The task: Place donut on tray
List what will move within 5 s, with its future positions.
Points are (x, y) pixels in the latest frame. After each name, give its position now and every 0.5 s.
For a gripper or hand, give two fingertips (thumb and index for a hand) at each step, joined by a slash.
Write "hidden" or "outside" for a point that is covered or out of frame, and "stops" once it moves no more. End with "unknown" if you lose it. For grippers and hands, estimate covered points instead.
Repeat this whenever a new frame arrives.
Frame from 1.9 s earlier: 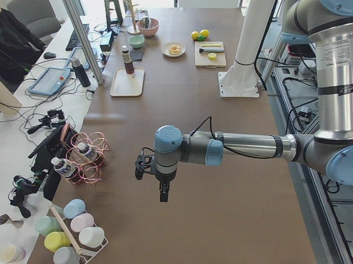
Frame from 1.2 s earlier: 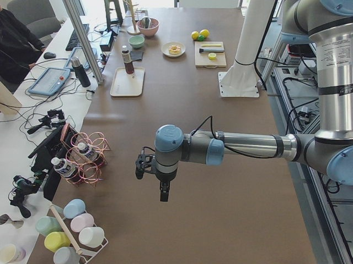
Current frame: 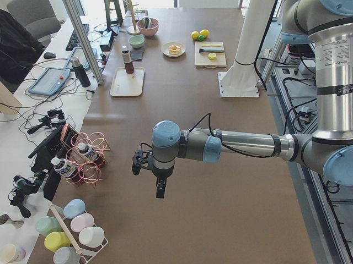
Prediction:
hand on the right: outside outside outside outside outside (43, 53)/(46, 52) (46, 53)/(50, 54) (50, 54)/(55, 55) (51, 54)/(55, 55) (51, 53)/(55, 55) outside
robot's left gripper: (160, 195)/(162, 175) (157, 192)/(160, 172) (152, 186)/(155, 167) (149, 183)/(152, 164) (146, 181)/(150, 162) (146, 182)/(150, 163) (150, 187)/(153, 167) (154, 188)/(156, 169) (155, 186)/(157, 166) stops
robot's right gripper: outside (174, 0)/outside (174, 2)/outside (174, 3)/outside (173, 4)/outside (172, 5)/outside (172, 9)/(171, 5) (169, 24)/(169, 20) (167, 37)/(167, 34) (170, 45)/(170, 42) (171, 46)/(171, 44)

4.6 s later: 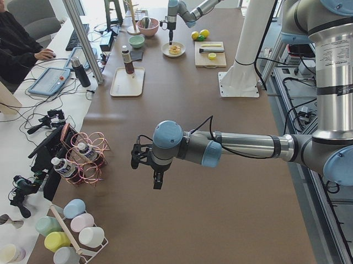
cream round plate: (173, 50) (173, 49) (173, 49) (171, 49) (165, 48) (166, 54) (170, 61) (172, 64) (169, 65) (167, 65) (165, 65)
yellow glazed donut: (174, 50) (174, 50) (174, 50) (172, 49) (166, 49) (167, 54) (170, 61) (172, 64) hidden hidden hidden
robot's left gripper: (156, 185)/(158, 165) (155, 184)/(157, 164) (155, 184)/(157, 164) (153, 184)/(155, 163) (152, 184)/(154, 163) (150, 171)/(150, 151) (151, 148)/(150, 130) (151, 120)/(151, 103) (151, 94)/(149, 79) (157, 86)/(155, 71) (162, 85)/(160, 72)
robot's right gripper: (170, 45)/(170, 42) (171, 46)/(171, 44) (172, 45)/(172, 45) (171, 41)/(171, 41) (164, 41)/(164, 41) (165, 51)/(165, 51) (171, 57)/(171, 57) (173, 59)/(173, 59) (171, 61)/(171, 61) (168, 62)/(168, 61) (165, 59)/(165, 59)

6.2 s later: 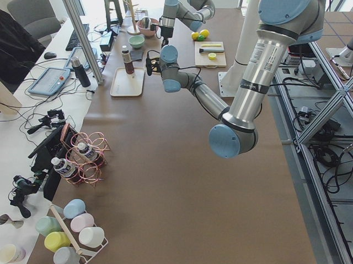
cream round plate: (163, 65) (162, 65) (161, 65) (158, 67) (154, 70) (147, 72) (139, 75) (130, 78) (129, 79) (128, 81) (126, 80)
yellow glazed donut: (162, 65) (161, 65) (160, 65) (157, 67) (153, 69) (146, 72) (137, 74) (129, 77) (128, 79) (127, 81) (125, 80)
robot's left gripper: (162, 77)/(162, 74) (161, 77)/(161, 75) (161, 76)/(161, 75) (162, 77)/(162, 76) (159, 80)/(159, 79) (147, 82)/(147, 81) (141, 84)/(141, 83) (138, 83)/(138, 83) (139, 83)/(138, 82) (138, 87)/(138, 86) (137, 86)/(136, 86)
robot's right gripper: (163, 59)/(163, 59) (163, 59)/(163, 59) (162, 58)/(163, 57) (162, 55)/(164, 53) (157, 45)/(160, 44) (154, 42)/(158, 40) (155, 39)/(157, 35) (162, 29)/(162, 24) (171, 19)/(169, 13) (177, 13)/(175, 8) (178, 9)/(177, 4)

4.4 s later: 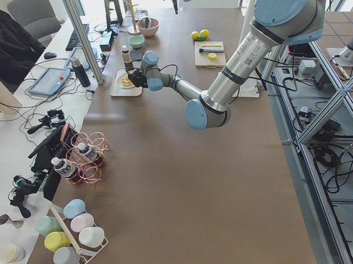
robot's left gripper: (139, 86)/(138, 86) (137, 86)/(136, 86) (138, 87)/(137, 87) (137, 87)/(136, 86) (136, 90)/(132, 86) (138, 89)/(130, 79) (141, 98)/(134, 87) (145, 125)/(141, 112) (139, 168)/(142, 152) (140, 194)/(146, 174) (146, 204)/(151, 183)
robot's right gripper: (176, 14)/(175, 9) (178, 10)/(176, 4) (178, 9)/(177, 4) (178, 9)/(177, 4) (178, 9)/(177, 4) (178, 9)/(176, 4) (178, 9)/(176, 4) (178, 8)/(177, 3) (178, 7)/(176, 2) stops

